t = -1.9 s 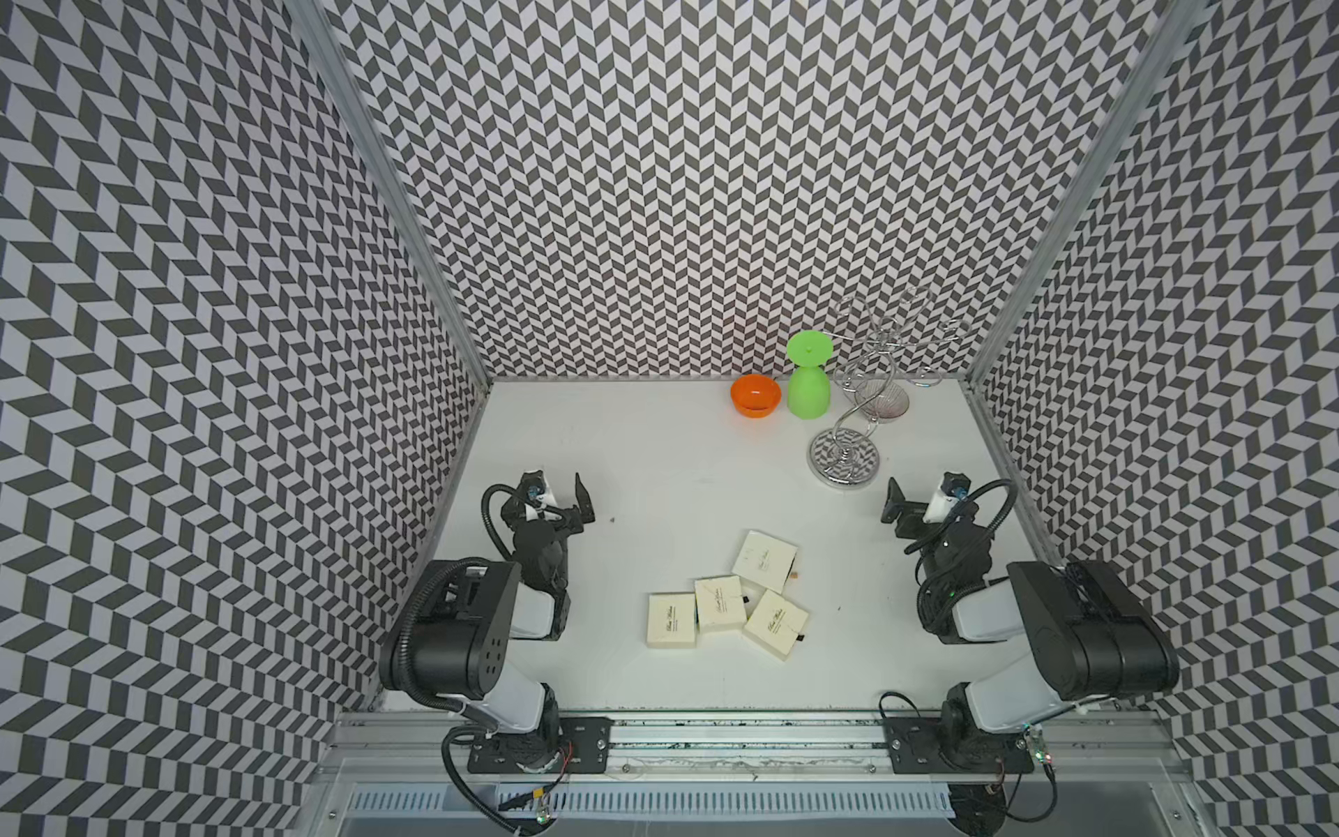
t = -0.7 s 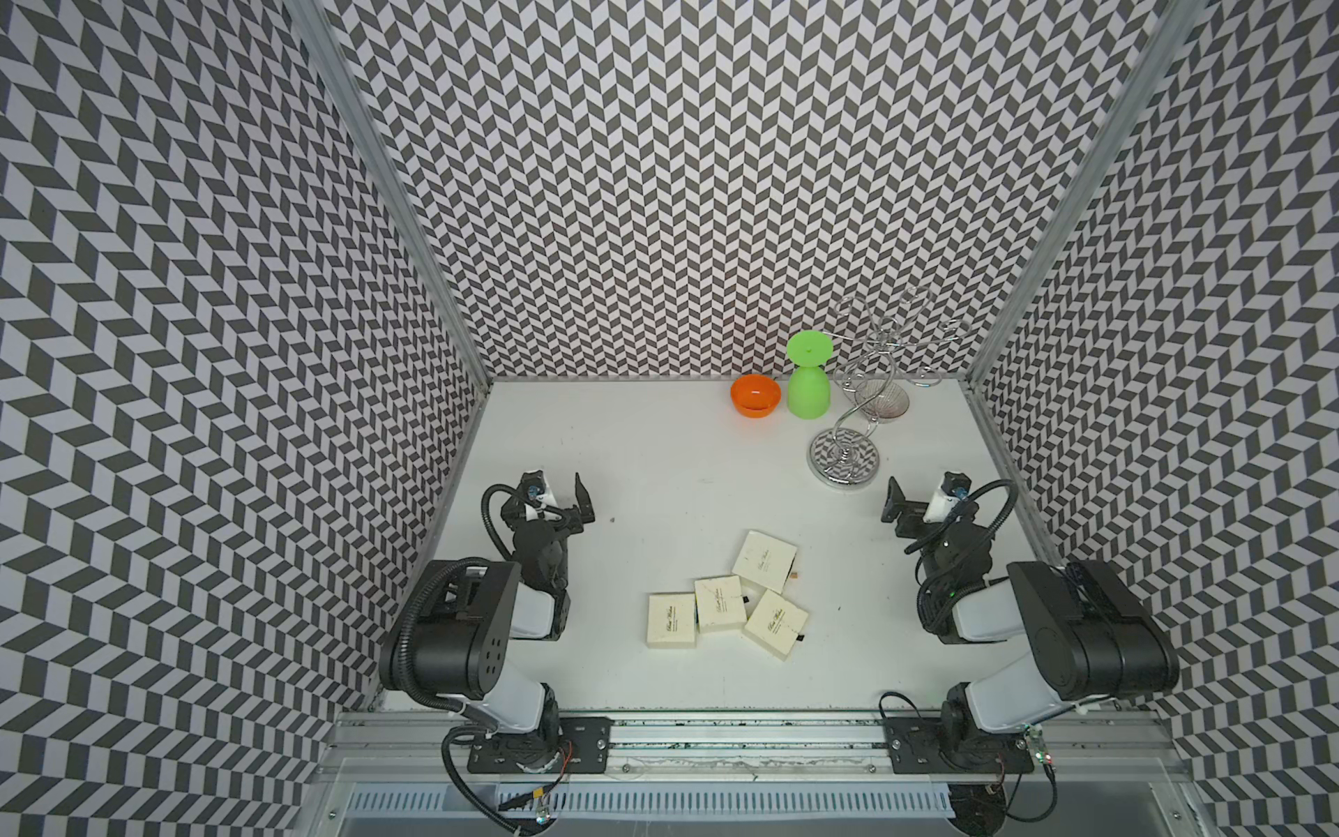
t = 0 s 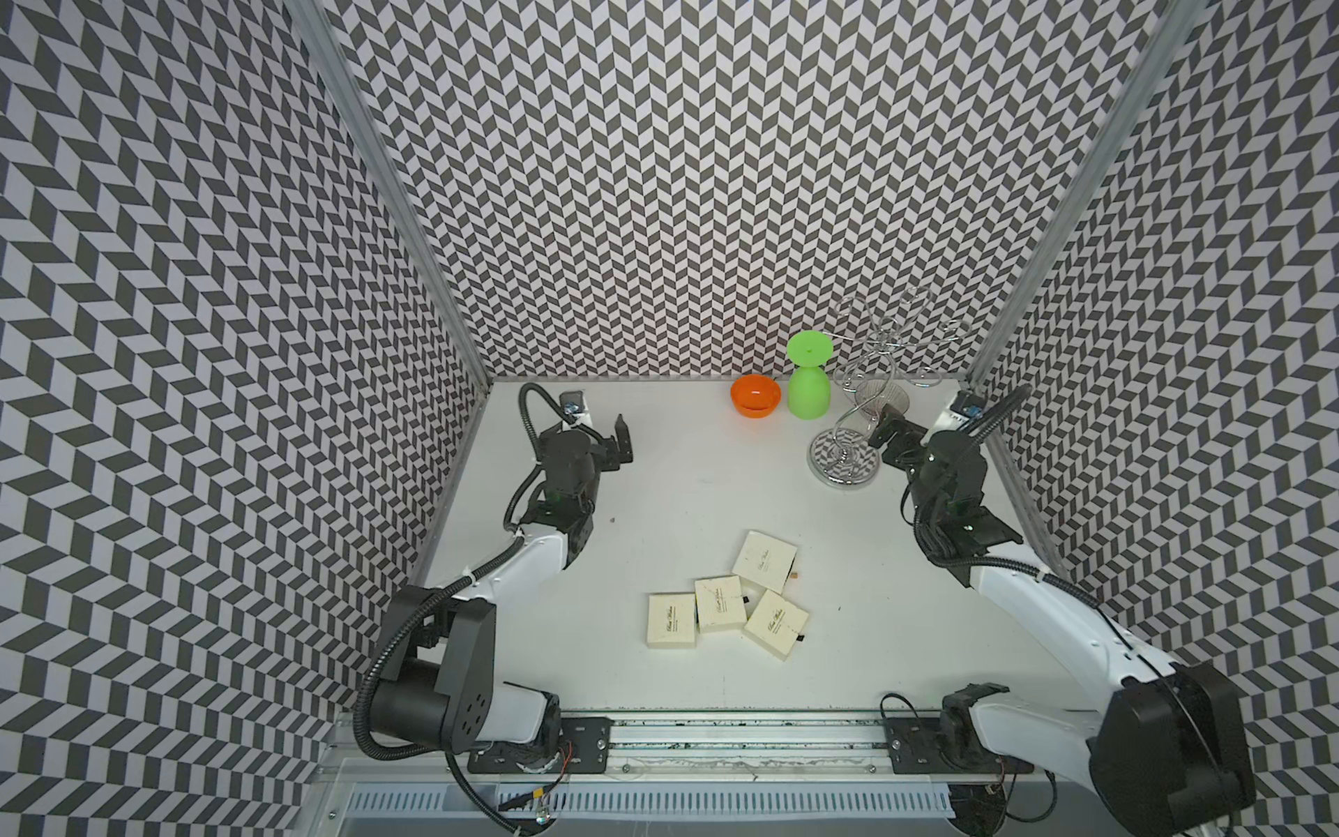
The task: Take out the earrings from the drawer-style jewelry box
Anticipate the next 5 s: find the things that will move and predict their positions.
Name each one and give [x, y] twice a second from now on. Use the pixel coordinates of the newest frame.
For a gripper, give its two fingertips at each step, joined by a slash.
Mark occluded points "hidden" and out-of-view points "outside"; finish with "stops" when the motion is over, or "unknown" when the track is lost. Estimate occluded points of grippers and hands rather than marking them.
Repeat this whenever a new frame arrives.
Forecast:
cream drawer-style jewelry box: [766, 559] [766, 559] [766, 561] [767, 564] [753, 558] [738, 532] [764, 522] stops
robot's left gripper: [567, 422]/[620, 417] [705, 470]/[751, 493] [727, 513]/[765, 539] [738, 526]/[773, 552] [743, 541]/[777, 563] [735, 505]/[772, 518] [740, 513]/[777, 523] [739, 513]/[775, 523] [743, 505]/[777, 512] stops
robot's right gripper: [888, 407]/[939, 429] [825, 461]/[875, 473] [799, 526]/[849, 528] [807, 580]/[857, 579] [785, 568]/[831, 566] [765, 533]/[811, 530] [793, 479]/[841, 485] [811, 514]/[855, 528] [790, 492]/[820, 502] [795, 523]/[808, 530] [801, 515]/[812, 522]

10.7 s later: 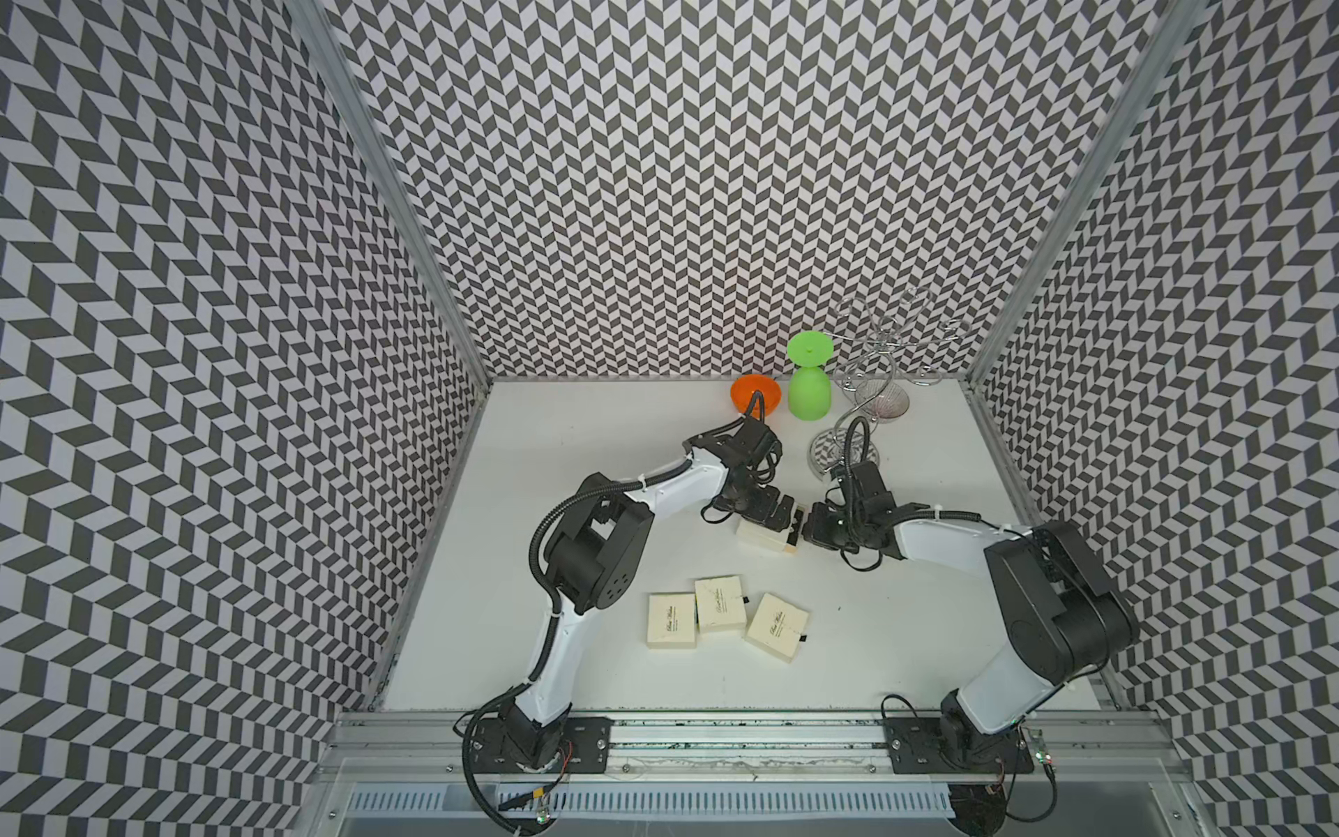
robot's left gripper: [747, 510]/[789, 525] [745, 512]/[789, 532] [742, 511]/[786, 532] [748, 515]/[793, 539] [741, 512]/[785, 536] [739, 511]/[783, 534] [740, 512]/[785, 531] [745, 509]/[774, 519] [748, 507]/[774, 515] [743, 502]/[770, 509] [720, 487]/[764, 498]
robot's right gripper: [801, 531]/[802, 531] [801, 531]/[802, 532] [798, 529]/[800, 530] [798, 529]/[799, 529] [797, 529]/[799, 530] [801, 530]/[802, 531] [806, 532]/[807, 533] [809, 534]/[810, 534] [816, 531]/[817, 531] [845, 540]/[847, 541] [825, 534]/[837, 539]

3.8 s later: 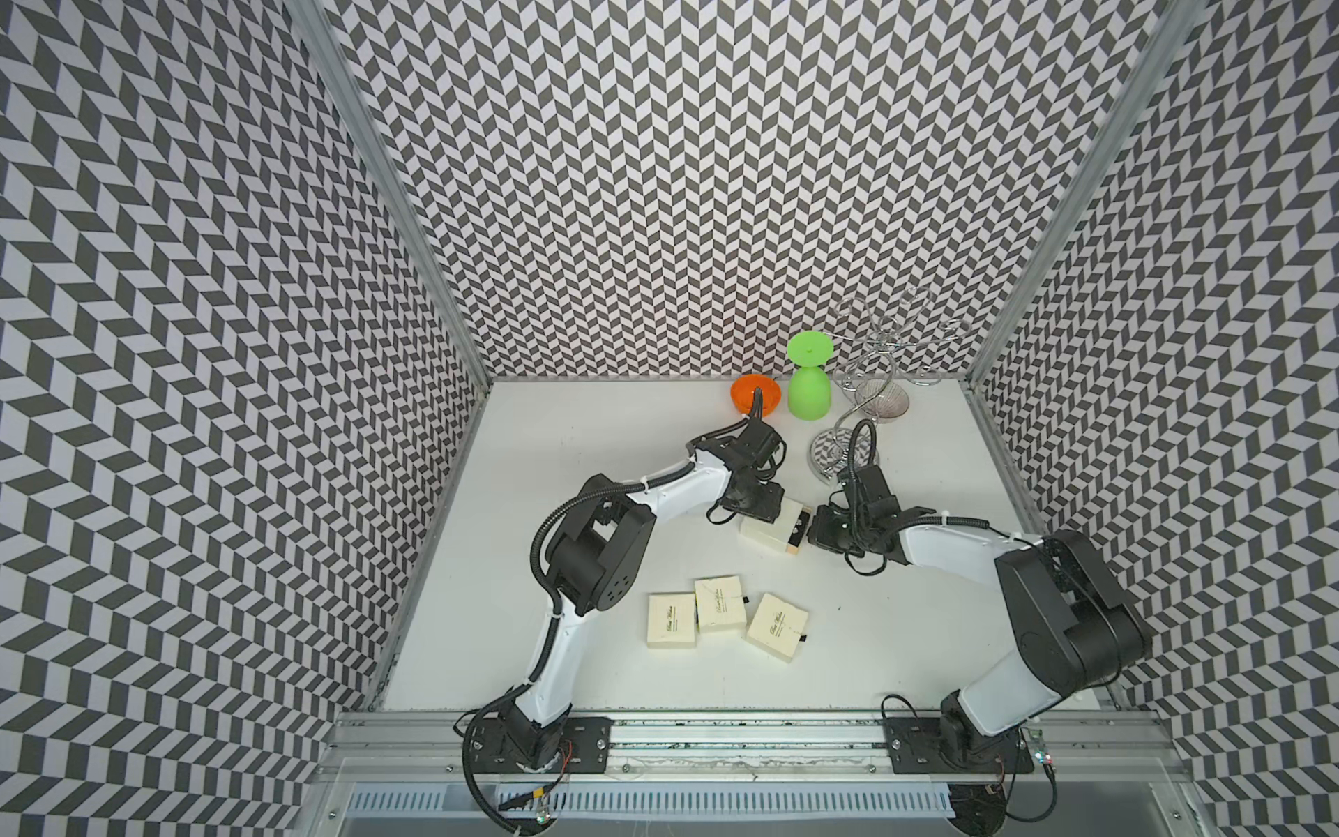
robot's left gripper: [747, 507]/[773, 515] [748, 508]/[774, 515] [730, 491]/[765, 499] [718, 492]/[763, 507] [739, 496]/[784, 514] stops
robot's right gripper: [812, 532]/[813, 533] [823, 533]/[825, 534] [838, 545]/[842, 547] [806, 502]/[823, 509] [793, 499]/[809, 505] [800, 507]/[805, 509] [794, 512]/[795, 512] [789, 511]/[790, 511] [790, 511]/[791, 512] [796, 510]/[797, 511] [800, 509]/[802, 510]

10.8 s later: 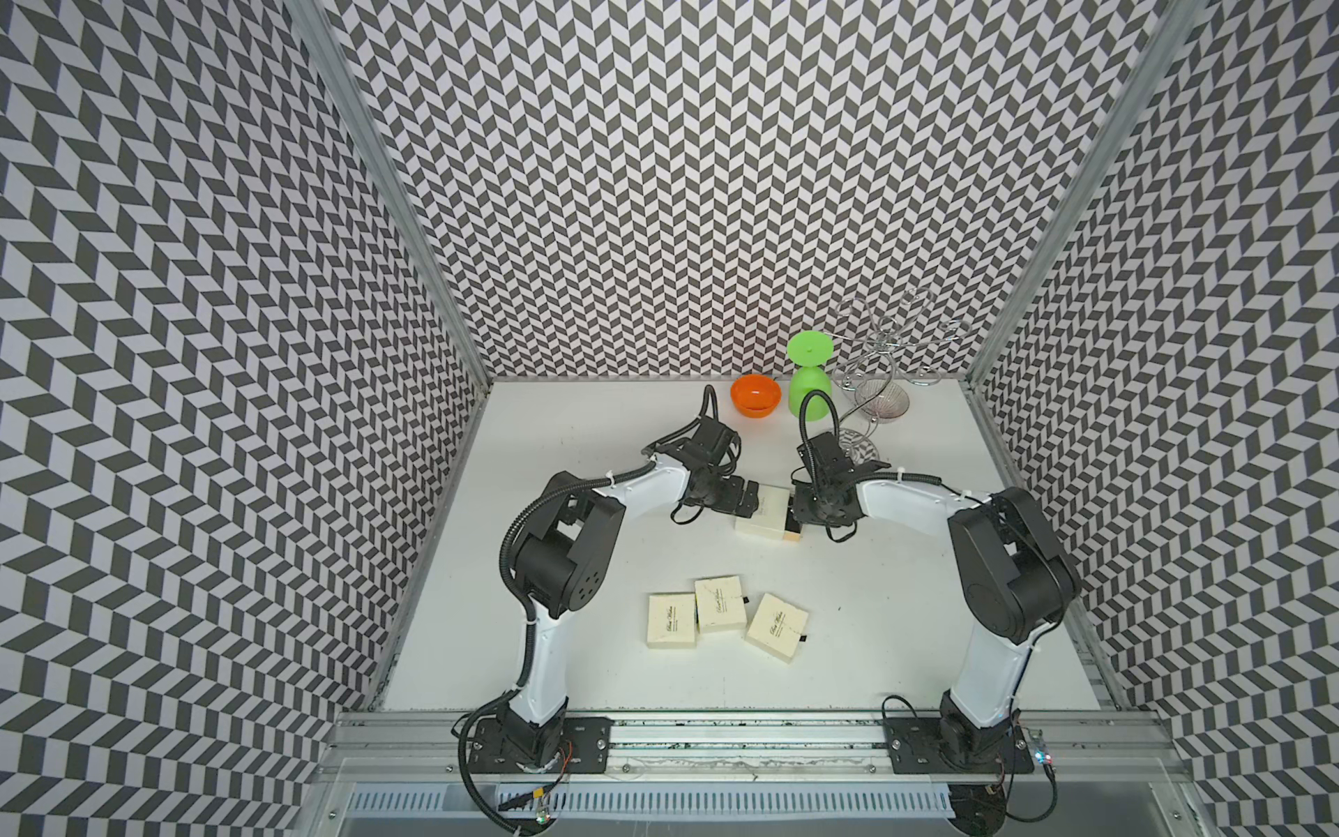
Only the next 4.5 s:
robot's left gripper: [711, 497]/[754, 506] [712, 497]/[755, 506] [738, 497]/[781, 513] [742, 505]/[786, 527] stops

